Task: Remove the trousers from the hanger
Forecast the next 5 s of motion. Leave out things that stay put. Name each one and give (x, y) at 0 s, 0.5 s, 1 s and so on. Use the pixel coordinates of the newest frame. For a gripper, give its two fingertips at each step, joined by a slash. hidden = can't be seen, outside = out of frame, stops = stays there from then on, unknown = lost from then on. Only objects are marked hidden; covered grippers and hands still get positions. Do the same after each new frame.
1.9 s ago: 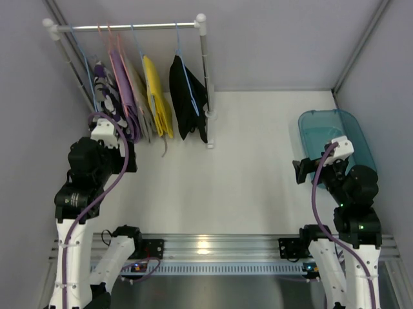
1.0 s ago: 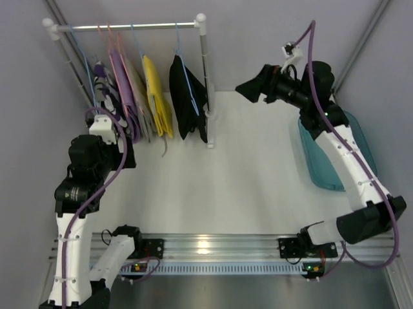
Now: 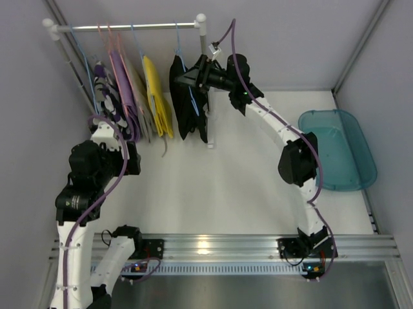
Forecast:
black trousers: (188, 99) (180, 92) (175, 81) (188, 86) (205, 111) (212, 131) (211, 142) (216, 137) (214, 127) (228, 127) (225, 124)
blue wire hanger: (185, 73) (181, 69) (180, 59) (198, 67) (222, 92) (226, 105) (226, 108) (225, 106) (223, 103) stops
robot's left gripper: (113, 156)/(139, 156) (116, 157)/(142, 158) (117, 157)/(143, 158) (134, 140)/(156, 146) (157, 111)/(168, 112) (187, 100)/(193, 94) (218, 102)/(222, 94) (225, 93)/(229, 87) (233, 94)/(234, 90) (232, 92)/(232, 91) (230, 91)/(230, 91)
robot's right gripper: (174, 81)/(179, 85) (168, 79)/(168, 79) (168, 69)/(168, 69) (184, 77)/(184, 78) (214, 106)/(214, 106) (218, 112)/(219, 112) (216, 113)/(216, 113) (212, 112)/(212, 112) (209, 111)/(210, 111) (207, 114)/(214, 113) (245, 125)/(268, 116)

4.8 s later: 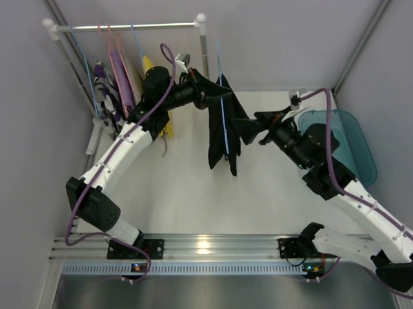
black trousers: (226, 124) (224, 123) (225, 119) (228, 118) (232, 125) (246, 122) (270, 110) (325, 108) (345, 129) (329, 144) (324, 146)
blue wire hanger: (223, 103) (223, 99) (223, 95) (223, 95) (223, 103) (224, 116) (224, 124) (224, 131) (224, 133) (215, 130) (196, 128)
robot's left gripper: (231, 91)/(231, 91) (230, 87)/(230, 87) (232, 81)/(232, 81) (232, 79)/(232, 79) (233, 92)/(233, 92) (227, 106)/(227, 106) (224, 125)/(224, 125) (222, 137)/(222, 136) (221, 139)/(221, 139) (216, 138)/(216, 138) (195, 137)/(195, 137)
robot's right gripper: (234, 119)/(255, 112) (237, 158)/(257, 145) (225, 151)/(244, 136) (222, 136)/(242, 122) (230, 115)/(231, 114) (242, 99)/(243, 99) (284, 63)/(285, 63) (366, 47)/(366, 47) (386, 94)/(386, 94) (346, 116)/(346, 116) (336, 129)/(345, 131)

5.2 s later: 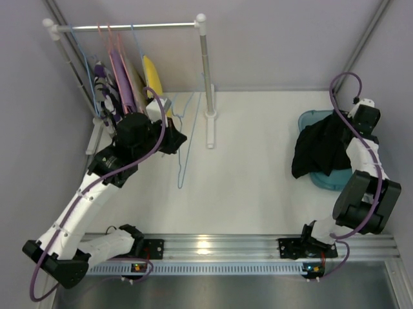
black trousers: (323, 147) (323, 147) (323, 147) (323, 147) (323, 147) (329, 142) (332, 153) (333, 154) (337, 153) stops
blue wire hanger: (187, 127) (181, 127) (183, 131) (183, 133) (183, 133) (185, 133) (185, 133) (183, 129) (177, 111) (175, 80) (176, 58)
robot's left gripper: (186, 137)/(186, 137) (180, 138)/(180, 138) (183, 139)/(183, 139) (183, 139)/(183, 139) (182, 138)/(182, 138) (184, 138)/(184, 138) (184, 138)/(184, 138) (183, 137)/(183, 137) (175, 117)/(175, 118) (175, 80)/(175, 80) (176, 61)/(176, 61)
robot's right gripper: (330, 130)/(353, 136) (325, 129)/(350, 129) (296, 163)/(312, 143) (297, 184)/(291, 161) (294, 172)/(290, 162) (295, 141)/(295, 141) (342, 146)/(342, 145) (334, 166)/(351, 150) (340, 131)/(368, 116) (334, 122)/(362, 112) (331, 124)/(358, 115)

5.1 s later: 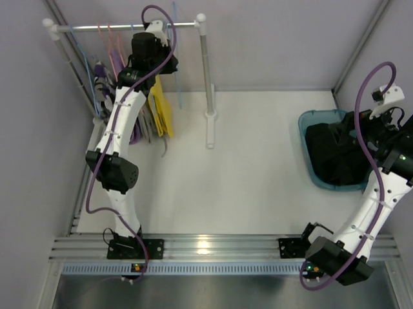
blue wire hanger: (176, 53) (177, 55) (175, 61) (175, 70) (181, 80) (184, 91) (185, 99) (188, 103) (188, 103) (187, 97) (180, 90)
robot's left gripper: (176, 61)/(176, 61) (179, 64)/(179, 64) (175, 62)/(175, 62) (175, 74)/(175, 74) (184, 88)/(184, 88) (184, 102)/(184, 102) (183, 111)/(183, 111) (188, 121)/(189, 122) (186, 129)/(189, 130) (184, 128)/(184, 128) (180, 109)/(180, 109)
robot's right gripper: (331, 124)/(357, 116) (330, 125)/(357, 117) (324, 127)/(348, 118) (246, 131)/(258, 113) (197, 112)/(207, 106) (195, 92)/(207, 91) (189, 98)/(199, 100) (188, 103)/(188, 103) (188, 101)/(188, 102) (195, 108)/(195, 108) (210, 92)/(222, 102)

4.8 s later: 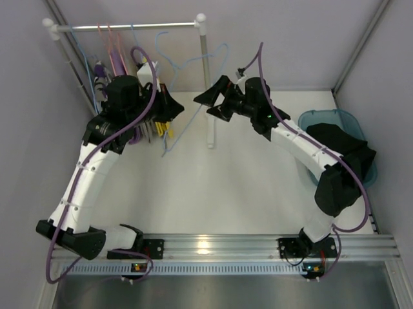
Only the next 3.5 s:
blue wire hanger: (188, 89) (168, 92) (166, 72) (167, 71) (168, 70) (163, 71) (165, 70) (168, 69)
robot's left gripper: (182, 107)/(182, 107) (164, 115)/(164, 115) (161, 91)/(161, 91) (161, 75)/(161, 75) (168, 83)/(168, 83) (160, 89)/(182, 90) (138, 94)/(163, 99) (116, 146)/(142, 149)
robot's right gripper: (195, 99)/(207, 110) (232, 93)/(244, 102) (249, 94)/(262, 100) (255, 103)/(268, 110) (257, 106)/(269, 114) (257, 107)/(270, 114) (272, 114)/(290, 113) (298, 139)/(325, 133)

